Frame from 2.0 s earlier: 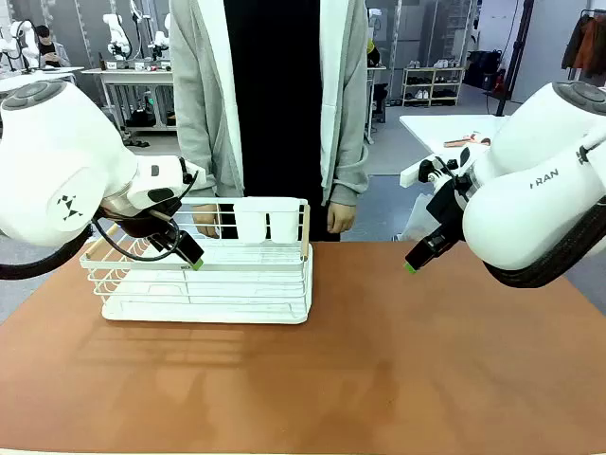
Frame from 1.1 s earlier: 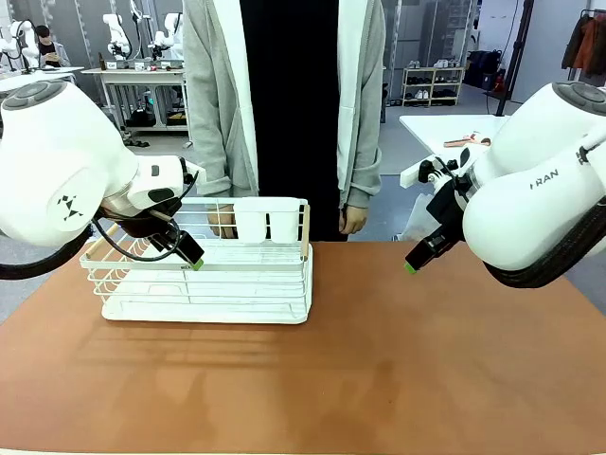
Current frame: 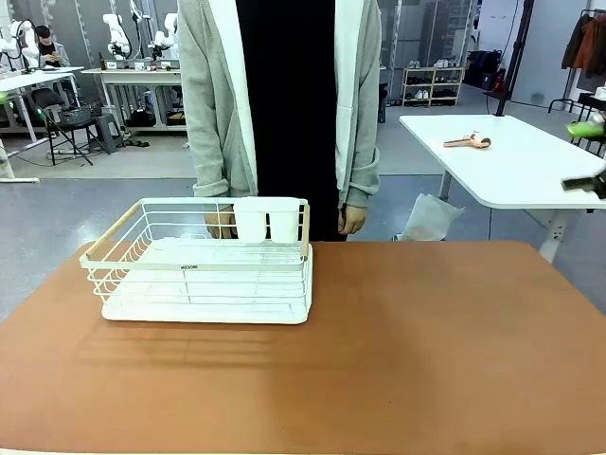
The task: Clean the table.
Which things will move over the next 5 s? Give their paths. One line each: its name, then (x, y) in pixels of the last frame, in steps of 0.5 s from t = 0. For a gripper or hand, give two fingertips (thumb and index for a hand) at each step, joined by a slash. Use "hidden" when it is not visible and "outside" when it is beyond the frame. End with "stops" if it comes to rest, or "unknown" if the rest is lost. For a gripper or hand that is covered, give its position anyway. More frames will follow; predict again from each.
pink lint roller: (471, 141) (471, 141) (471, 141) (471, 138) (472, 134) (433, 133) (335, 136) (282, 145) (334, 163) (437, 176) (448, 184)
hand on the left: (233, 227)/(231, 238) (230, 228)/(228, 239) (237, 232)/(233, 243) (286, 225)/(280, 235) (334, 218)/(326, 227) (344, 197)/(337, 208) (293, 154)/(295, 172) (270, 136)/(275, 158) (267, 166)/(268, 185) (234, 214)/(231, 222) (258, 218)/(254, 228)
hand on the right: (340, 228)/(343, 234) (336, 225)/(339, 229) (342, 194)/(343, 200) (388, 171)/(388, 177) (434, 148)/(433, 155) (429, 132)/(427, 141) (347, 128)/(345, 139) (300, 133)/(297, 147) (343, 151)/(336, 165) (439, 164)/(431, 181) (451, 173)/(438, 191)
robot's left gripper: outside/(4, 167) outside outside stops
robot's right gripper: (561, 183)/(567, 134) outside stops

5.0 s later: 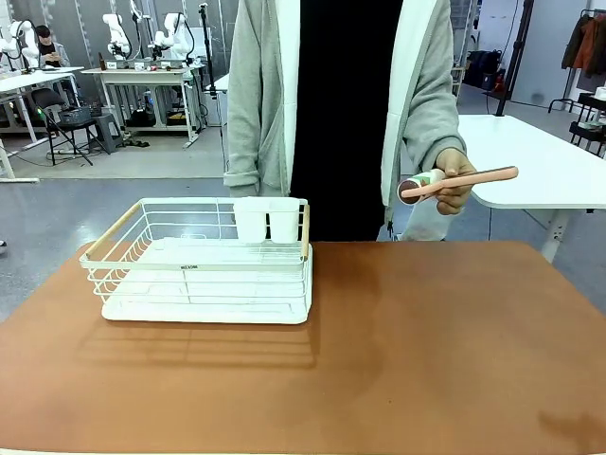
pink lint roller: (448, 184) (446, 185) (444, 184) (443, 180) (445, 176) (452, 176) (459, 175) (461, 177) stops
hand on the left: (258, 218)/(254, 228) (256, 220)/(252, 230) (246, 223)/(242, 234) (240, 226)/(238, 236) (238, 227)/(236, 238) stops
hand on the right: (451, 173)/(438, 191) (449, 173)/(436, 191) (446, 172)/(433, 191) (444, 168)/(433, 186) (447, 165)/(438, 182) (454, 164)/(445, 182) (461, 164)/(451, 182) (462, 165)/(453, 183) (463, 166)/(454, 184) (460, 170)/(453, 199) (381, 222)/(372, 230)
robot's right gripper: outside outside outside (596, 195)/(595, 140) (522, 186)/(507, 136) (502, 190)/(486, 140) (495, 193)/(480, 142) (485, 185)/(476, 154) (480, 175)/(478, 168) stops

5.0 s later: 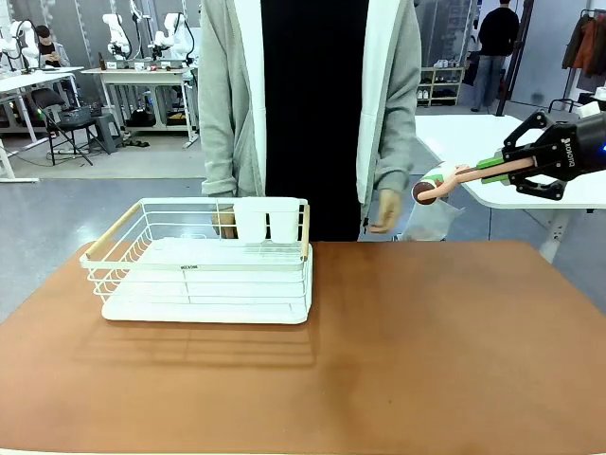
pink lint roller: (463, 179) (463, 179) (463, 179) (463, 179) (463, 179) (461, 180) (435, 190) (350, 224) (323, 253) (321, 259) (301, 278)
white wire dish rack: (205, 262) (205, 262) (217, 244) (238, 214) (259, 185) (280, 180) (276, 174) (272, 163) (288, 160) (294, 162) (294, 163)
hand on the left: (236, 227)/(233, 239) (163, 222)/(155, 234) (149, 205)/(137, 221) (172, 180)/(158, 202) (196, 155)/(180, 183) (218, 150)/(203, 178) (216, 150)/(205, 172) (210, 145)/(205, 164) (227, 144)/(220, 163) (234, 147)/(227, 166) (234, 148)/(226, 167)
hand on the right: (381, 222)/(372, 230) (348, 226)/(351, 246) (339, 215)/(347, 242) (346, 195)/(354, 224) (353, 174)/(361, 207) (358, 177)/(369, 202) (345, 167)/(352, 187) (332, 154)/(338, 170) (349, 151)/(355, 167) (357, 154)/(364, 170) (357, 154)/(364, 170)
robot's right gripper: (482, 178)/(479, 167) (482, 178)/(479, 167) (482, 178)/(479, 167) (482, 178)/(479, 167) (482, 178)/(479, 167) (482, 178)/(479, 167) (466, 172)/(460, 163) (360, 225)/(352, 218) (341, 243)/(334, 237) (342, 246)/(334, 240) (320, 264)/(313, 259)

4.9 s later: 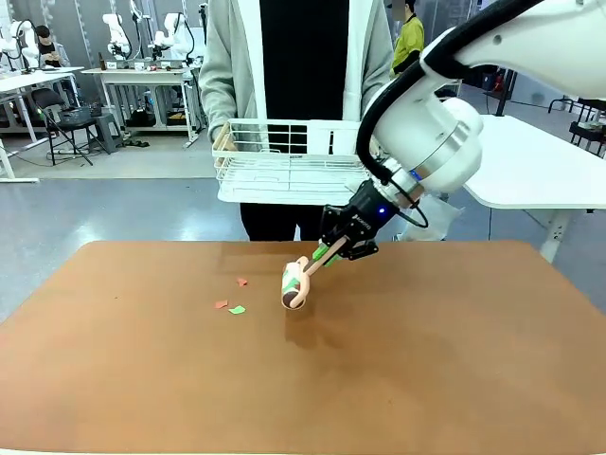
pink lint roller: (305, 277) (284, 282) (263, 286) (202, 291) (166, 292) (207, 262) (304, 237) (347, 246) (342, 245) (340, 245) (331, 256)
white wire dish rack: (294, 162) (294, 165) (295, 167) (297, 167) (297, 167) (296, 167) (298, 166) (303, 167) stops
hand on the left: (234, 147)/(226, 167) (234, 151)/(225, 170) (235, 152)/(226, 171) (235, 153)/(226, 172) (235, 153)/(226, 172) (235, 153)/(226, 172) (237, 153)/(227, 172) (241, 154)/(229, 173) stops
robot's right gripper: (325, 265)/(318, 259) (302, 268)/(295, 262) (287, 279)/(281, 273) (229, 284)/(222, 278) (177, 286)/(169, 281) (212, 263)/(204, 258) (340, 227)/(334, 220) (361, 235)/(354, 229) (360, 235)/(354, 230) (358, 235)/(352, 229) (357, 247)/(351, 241)

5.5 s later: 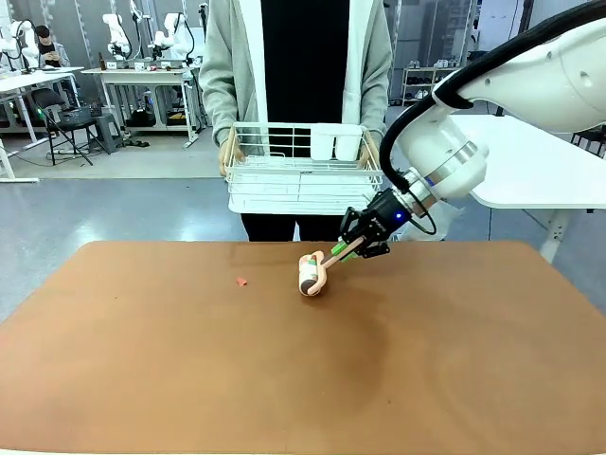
pink lint roller: (322, 268) (288, 262) (255, 255) (222, 248) (339, 234) (455, 249) (477, 254) stops
white wire dish rack: (304, 170) (304, 171) (305, 172) (305, 173) (302, 173) (303, 173) (306, 173) (312, 172) (316, 171) (307, 181) (293, 206)
hand on the left: (241, 156)/(228, 175) (242, 157)/(228, 176) (242, 158)/(228, 177) (242, 159)/(228, 177) (240, 159)/(226, 177) (242, 160)/(228, 177) (246, 159)/(231, 178) (252, 157)/(237, 177) (257, 155)/(241, 175) (245, 162)/(230, 182) (222, 181)/(209, 200)
hand on the right: (361, 164)/(370, 177) outside outside outside (361, 168)/(369, 180) (362, 169)/(371, 181) (367, 169)/(376, 182) (373, 169)/(382, 181) (378, 167)/(386, 180) (374, 172)/(382, 187) (371, 188)/(379, 205)
robot's right gripper: (340, 260)/(334, 255) (280, 268)/(273, 263) (224, 277)/(217, 271) (238, 243)/(231, 237) (363, 213)/(354, 209) (487, 226)/(476, 223) (498, 232)/(486, 230) stops

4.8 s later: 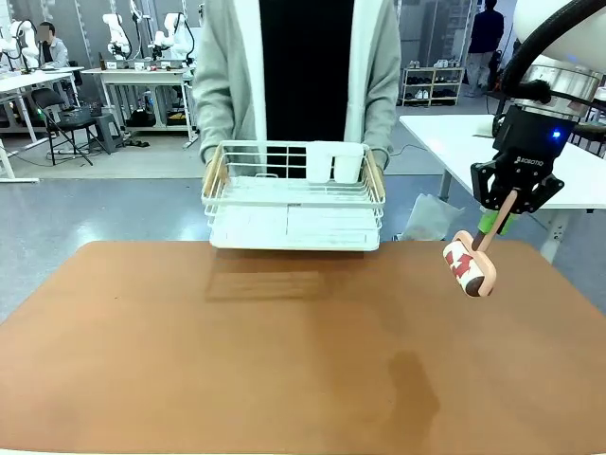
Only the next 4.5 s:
pink lint roller: (476, 255) (476, 255) (476, 255) (476, 255) (476, 255) (476, 255) (476, 253) (473, 255) (470, 260) (467, 264)
white wire dish rack: (294, 196) (292, 221) (289, 246) (287, 261) stops
hand on the left: (226, 174)/(212, 193) (217, 192)/(204, 210) (207, 209)/(195, 226) (221, 218)/(213, 232) (262, 221)/(258, 231) (266, 224)/(262, 235) (255, 225)/(251, 237) (246, 227)/(242, 238) (237, 228)/(233, 239) (229, 230)/(225, 241)
hand on the right: (366, 180)/(376, 197) (379, 200)/(385, 216) (391, 219)/(393, 234) (393, 227)/(393, 238) (386, 228)/(389, 235) (384, 227)/(387, 234) (365, 223)/(368, 232) outside outside outside
robot's right gripper: (497, 232)/(486, 230) (497, 232)/(486, 230) (497, 232)/(486, 230) (497, 232)/(486, 230) (497, 232)/(486, 230) (497, 232)/(486, 230) (497, 232)/(486, 230) (504, 223)/(493, 218) (492, 235)/(486, 227) (481, 252)/(476, 244)

